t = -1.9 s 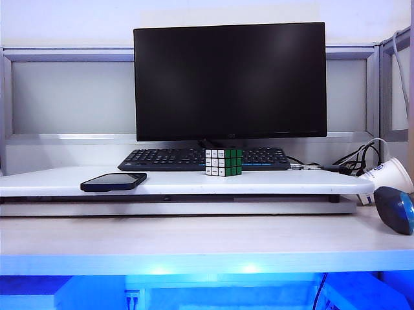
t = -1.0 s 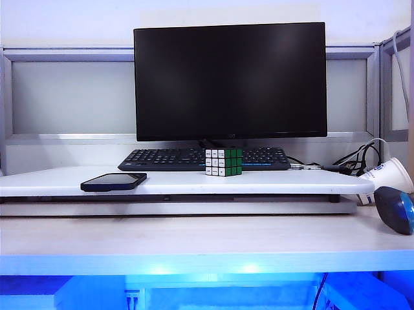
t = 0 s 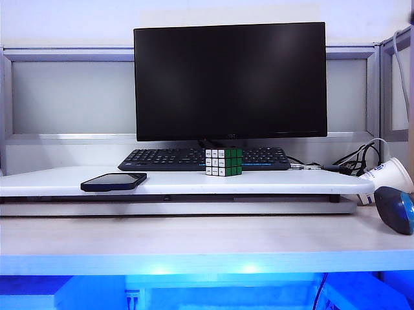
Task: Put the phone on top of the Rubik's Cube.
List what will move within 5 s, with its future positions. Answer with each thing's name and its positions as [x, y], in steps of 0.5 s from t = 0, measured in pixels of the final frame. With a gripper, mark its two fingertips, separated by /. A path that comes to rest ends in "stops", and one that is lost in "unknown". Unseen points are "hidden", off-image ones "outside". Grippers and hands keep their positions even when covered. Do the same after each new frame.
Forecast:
black smartphone: [115, 182] [115, 182] [115, 182] [115, 182] [115, 182] [115, 182] [115, 182] [112, 179] [110, 173] [125, 152] [164, 121]
robot's right gripper: [406, 9]/[407, 10] outside/[293, 16] [185, 30]/[212, 80] [139, 60]/[158, 121] [123, 125]/[138, 180] [114, 146]/[128, 197] [114, 157]/[126, 197] [114, 175]/[118, 189] [113, 171]/[114, 175] [118, 147]/[119, 151] [164, 115]/[165, 119]

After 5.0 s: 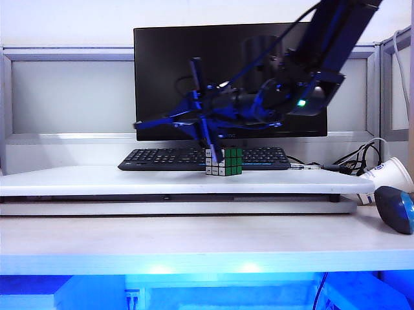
black smartphone: [164, 121] [196, 122] [217, 134] [226, 140] [227, 142] [227, 143] [227, 144] stops
robot's right gripper: [165, 115]/[166, 119] [197, 116]/[198, 120] [218, 126]/[219, 130] [224, 135]/[225, 139] [229, 136]/[230, 140] [229, 138]/[231, 143] [228, 130]/[231, 145] [224, 126]/[232, 159] [242, 126]/[250, 158] [275, 116]/[280, 140] [297, 75]/[298, 78]

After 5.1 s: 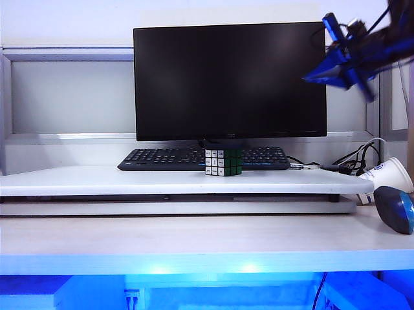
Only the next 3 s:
robot's right gripper: [304, 76]/[305, 77] [362, 32]/[363, 32] outside outside outside outside outside

